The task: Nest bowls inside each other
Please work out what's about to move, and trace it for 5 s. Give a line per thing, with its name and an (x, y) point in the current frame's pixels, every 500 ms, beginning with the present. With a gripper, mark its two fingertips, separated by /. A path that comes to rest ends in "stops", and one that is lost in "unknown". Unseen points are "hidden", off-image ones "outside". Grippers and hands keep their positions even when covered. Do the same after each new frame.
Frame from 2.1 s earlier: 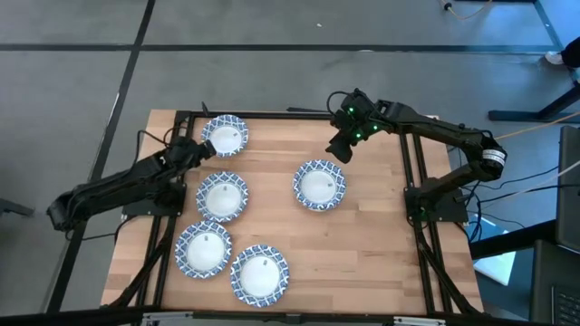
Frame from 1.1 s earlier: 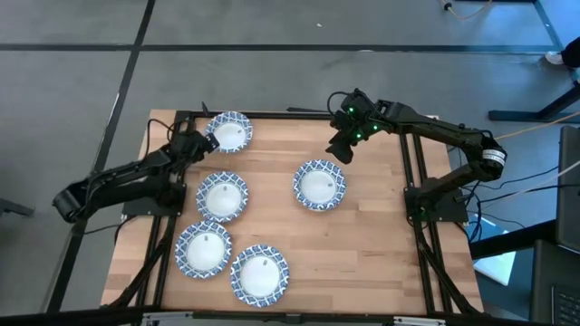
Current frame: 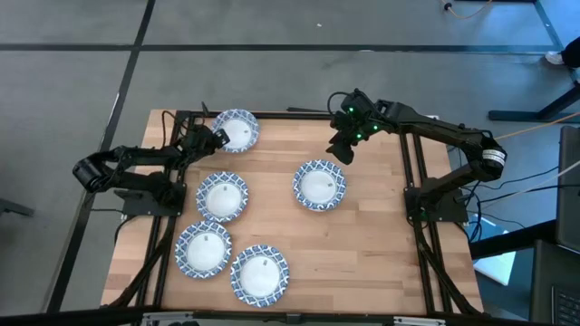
blue patterned paper bowl: (236, 130) (247, 136) (269, 134) (297, 160) (316, 177) (322, 182) (318, 181) stops
robot's left gripper: (220, 140)/(222, 139) (232, 140)/(232, 140) (255, 134)/(255, 134) (283, 147)/(283, 147) (305, 171)/(305, 171) (306, 175)/(306, 175) (303, 171)/(303, 171) (303, 164)/(309, 166) (298, 158)/(303, 161) (279, 144)/(286, 148) (254, 160)/(259, 165)
robot's right gripper: (327, 151)/(330, 143) (329, 145)/(331, 137) (346, 156)/(347, 148) (348, 166)/(349, 159) (358, 170)/(358, 162) (364, 172)/(364, 164) stops

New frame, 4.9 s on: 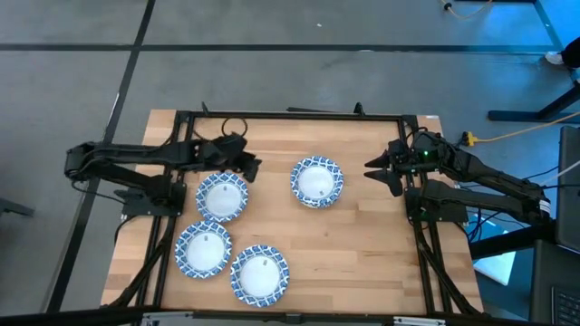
blue patterned paper bowl: (222, 197) (222, 197) (222, 197) (222, 197) (222, 197) (222, 197) (222, 197) (222, 197) (221, 199) (227, 198) (248, 191)
robot's left gripper: (256, 156)/(261, 161) (257, 180)/(260, 187) (245, 176)/(247, 184) (242, 178)/(242, 184) (239, 172)/(239, 178) (239, 171)/(239, 177) (236, 164)/(237, 176) (242, 170)/(241, 182) (242, 179)/(239, 190) (240, 181)/(239, 186) (247, 174)/(247, 174)

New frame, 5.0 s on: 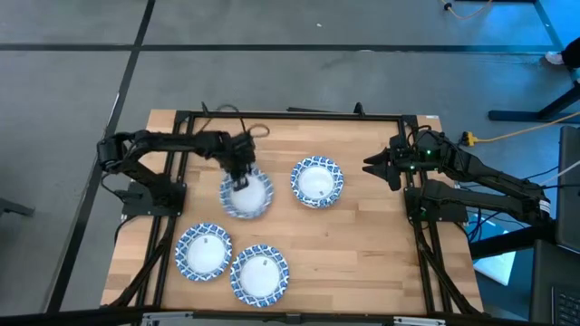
blue patterned paper bowl: (246, 192) (286, 171) (312, 169) (318, 179) stops
blue patterned paper bowl: (259, 275) (259, 275) (259, 275) (259, 275) (259, 275) (259, 275) (259, 275) (259, 275) (259, 275) (263, 272) (282, 255)
robot's left gripper: (245, 175)/(245, 175) (279, 159)/(279, 159) (301, 157)/(301, 157) (308, 167)/(308, 168) (307, 168)/(311, 172) (291, 147)/(296, 153) (276, 180)/(277, 189) (265, 216)/(265, 226) (262, 240)/(262, 250) (263, 245)/(263, 254) (266, 244)/(266, 245)

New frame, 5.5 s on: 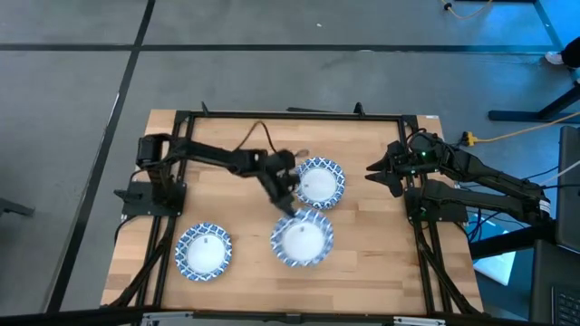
blue patterned paper bowl: (302, 237) (322, 178) (319, 182) stops
robot's left gripper: (295, 217)/(295, 217) (305, 167)/(305, 167) (301, 171)/(302, 171) (299, 174)/(303, 176) (289, 160)/(294, 163) (272, 160)/(274, 165) (260, 191)/(258, 198) (230, 213)/(227, 221) (228, 222)/(224, 229) (225, 229)/(220, 235) (227, 233)/(223, 239)
robot's right gripper: (366, 177)/(367, 170) (366, 178)/(367, 169) (366, 178)/(367, 169) (366, 178)/(367, 169) (367, 179)/(368, 171) (367, 180)/(368, 171) (366, 177)/(367, 169) (362, 169)/(364, 163) (354, 172)/(357, 166) (349, 178)/(351, 172) (348, 179)/(350, 172)

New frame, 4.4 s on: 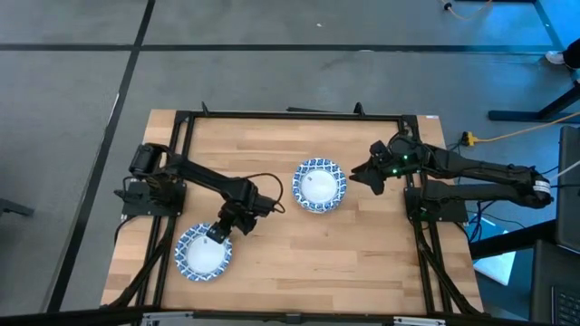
blue patterned paper bowl: (203, 252) (204, 254) (205, 256) (251, 251) (298, 246) (318, 199) (326, 181) (323, 181) stops
robot's left gripper: (225, 230)/(220, 236) (226, 232)/(222, 238) (226, 235)/(225, 237) (235, 242)/(235, 242) (291, 220)/(291, 220) (312, 164)/(312, 164) (308, 164)/(308, 164) (308, 163)/(308, 163) (302, 165)/(302, 165) (299, 167)/(301, 168) (299, 153)/(304, 156)
robot's right gripper: (350, 178)/(352, 172) (348, 179)/(350, 172) (348, 179)/(350, 172) (348, 179)/(350, 172) (349, 179)/(350, 172) (350, 184)/(350, 176) (351, 186)/(352, 178) (359, 189)/(362, 181) stops

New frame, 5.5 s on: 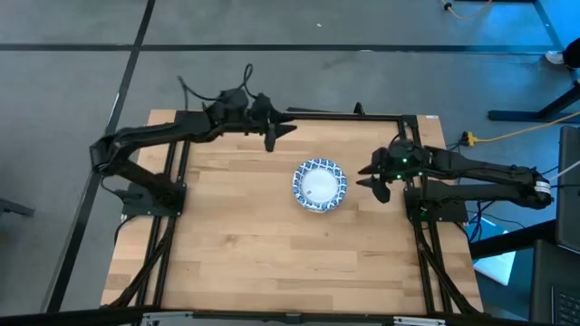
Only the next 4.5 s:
robot's left gripper: (294, 118)/(296, 125) (268, 129)/(271, 137) (240, 134)/(244, 141) (234, 139)/(239, 146) (233, 147)/(238, 154) (229, 151)/(234, 156) (227, 155)/(232, 160) stops
robot's right gripper: (357, 185)/(359, 176) (364, 164)/(367, 154) (366, 160)/(369, 150) (363, 163)/(367, 153) (362, 167)/(366, 158) stops

